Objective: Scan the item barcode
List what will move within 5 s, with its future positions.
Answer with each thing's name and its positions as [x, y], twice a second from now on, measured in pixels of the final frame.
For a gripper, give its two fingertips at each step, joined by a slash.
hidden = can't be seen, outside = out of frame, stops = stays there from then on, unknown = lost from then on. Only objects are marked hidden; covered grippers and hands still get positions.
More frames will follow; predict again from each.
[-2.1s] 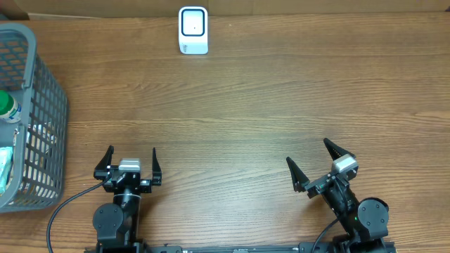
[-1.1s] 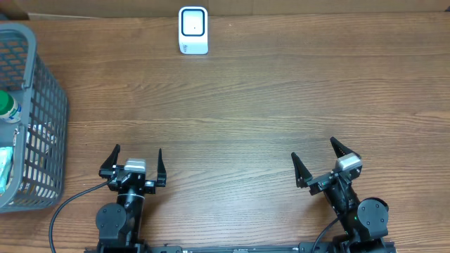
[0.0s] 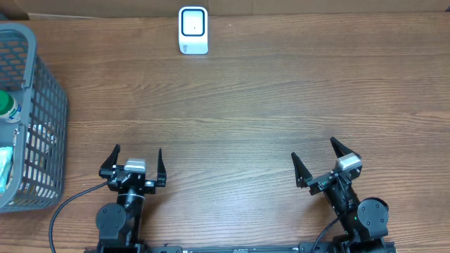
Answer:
robot's left gripper: [119, 146]/[158, 150] [119, 146]/[158, 150] [119, 146]/[158, 150] [119, 146]/[158, 150] [119, 146]/[158, 150] [120, 143]/[160, 148] [104, 122]/[151, 129] [106, 65]/[153, 76] [45, 72]/[87, 57] outside outside

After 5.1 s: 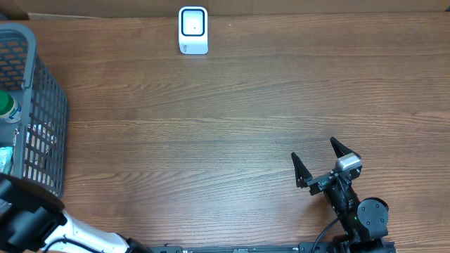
green-lidded jar: [8, 107] [8, 107] [8, 107] [8, 104] [6, 54] [102, 35] [194, 72] [224, 96] [243, 113] [248, 115] [248, 115]
robot's left gripper: outside outside/[7, 93] outside/[13, 94] outside/[16, 94] outside [102, 21]/[129, 18] [193, 64]/[213, 66] [234, 96]/[252, 104] [239, 104]/[265, 120] [214, 60]/[247, 73] [1, 83]/[40, 56]

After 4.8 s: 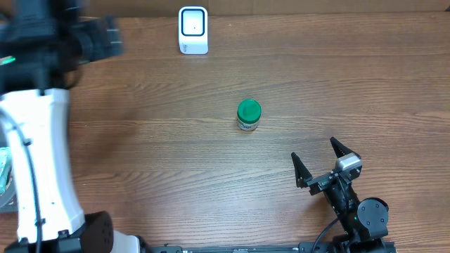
long teal wipes packet: [3, 168] [3, 168] [3, 168] [3, 168] hidden hidden [10, 39] [187, 105] [208, 116] stops
robot's left gripper: [68, 47]/[111, 35] outside outside/[1, 135] outside/[14, 163] outside outside [32, 57]/[33, 56] [195, 98]/[195, 98] [193, 114]/[216, 116] [81, 53]/[123, 40] outside

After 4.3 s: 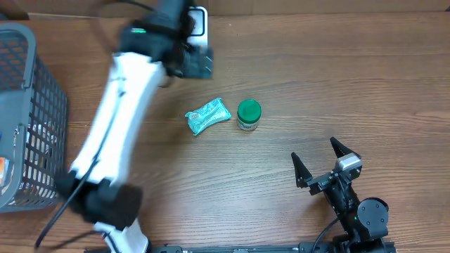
small teal tissue pack: hidden hidden hidden hidden hidden hidden [4, 130] [2, 115] [2, 112] hidden hidden
robot's left gripper: [165, 65]/[203, 65] outside/[5, 72] outside outside/[2, 132] outside/[4, 137] outside outside outside outside outside/[12, 106] outside/[10, 111]

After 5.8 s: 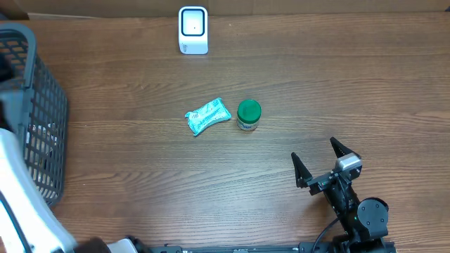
small orange tissue pack: hidden hidden [1, 172] hidden [1, 172] [1, 172] hidden hidden hidden hidden [188, 114]
robot's left gripper: outside [175, 90]/[175, 90] [170, 117]/[202, 114] [104, 73]/[144, 62] outside outside outside/[1, 167] outside/[14, 165] outside [5, 66]/[5, 66] [187, 103]/[187, 104]

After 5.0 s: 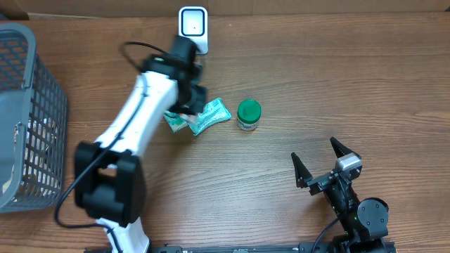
small orange tissue pack: [188, 114] [215, 127] [229, 134] stops
printed snack bag: [32, 148] [32, 148] [32, 148] [32, 148] [32, 148] [32, 148] [31, 148] [27, 148] [19, 144] [17, 144] [13, 139]
robot's left gripper: [192, 107]/[192, 107] [219, 119]/[234, 123] [140, 63]/[162, 63] outside outside/[11, 132] [22, 147]/[47, 136] [32, 147]/[43, 143] [22, 155]/[22, 155] outside/[21, 137] [14, 168]/[38, 157] [17, 159]/[17, 159]

